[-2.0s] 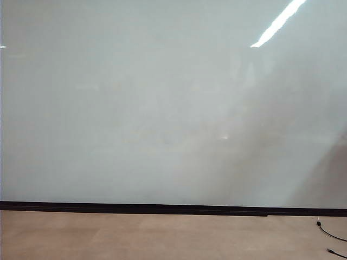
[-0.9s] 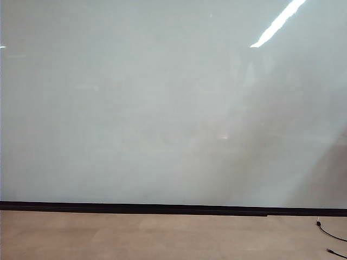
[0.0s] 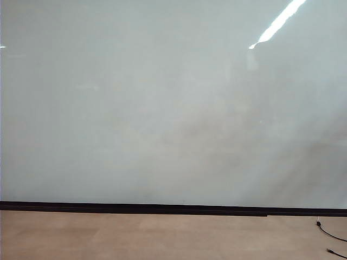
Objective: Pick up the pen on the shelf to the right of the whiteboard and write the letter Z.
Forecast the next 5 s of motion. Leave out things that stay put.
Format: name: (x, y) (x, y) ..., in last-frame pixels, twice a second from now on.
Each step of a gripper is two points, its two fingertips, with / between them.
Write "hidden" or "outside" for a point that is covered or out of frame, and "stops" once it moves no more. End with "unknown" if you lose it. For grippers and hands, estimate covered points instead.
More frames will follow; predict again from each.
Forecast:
white marker pen: hidden hidden hidden (200, 66) (188, 68) (189, 60) (194, 61) (198, 61) (211, 60) (230, 60) (202, 72)
robot's right gripper: outside outside (263, 68)/(267, 69) (210, 63)/(212, 64) (197, 69)/(199, 69) (196, 58)/(198, 59) (201, 59)/(204, 59) (207, 60)/(209, 60) (220, 57)/(222, 57) (240, 56)/(243, 56) (210, 67)/(213, 67)

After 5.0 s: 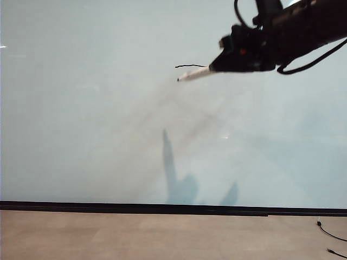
white marker pen: (202, 72) (192, 92) (194, 99) (198, 100) (198, 99) (200, 97) (206, 89) (211, 81) (215, 74) (220, 66) (227, 57)
robot's right gripper: (210, 67)/(213, 67) (200, 92)/(203, 91) (201, 98)/(203, 97) (203, 96)/(206, 95) (204, 94)/(206, 94) (205, 93)/(208, 92) (212, 84)/(215, 83) (216, 76)/(219, 75) (222, 67)/(224, 66) (226, 59)/(229, 58) (234, 51)/(237, 50)

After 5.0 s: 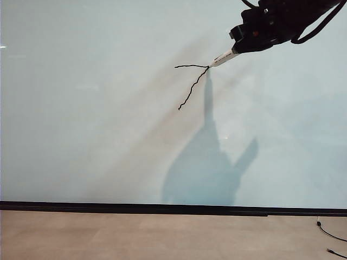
white marker pen: (227, 56) (207, 68) (189, 98) (194, 99) (194, 106) (196, 104) (205, 101) (215, 100) (227, 100) (232, 89) (233, 70)
robot's right gripper: (234, 50)/(237, 49) (214, 62)/(217, 61) (194, 95)/(197, 94) (198, 96)/(201, 96) (200, 103)/(203, 103) (203, 101)/(206, 101) (213, 98)/(216, 97) (223, 97)/(226, 96) (232, 97)/(235, 96) (242, 96)/(245, 95) (241, 65)/(245, 65)

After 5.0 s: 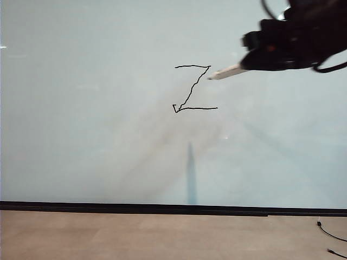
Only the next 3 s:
white marker pen: (233, 70) (274, 72) (307, 77) (342, 75) hidden hidden hidden
robot's right gripper: (241, 65)/(245, 65) (297, 69)/(300, 68) (327, 71)/(330, 71) outside outside outside outside

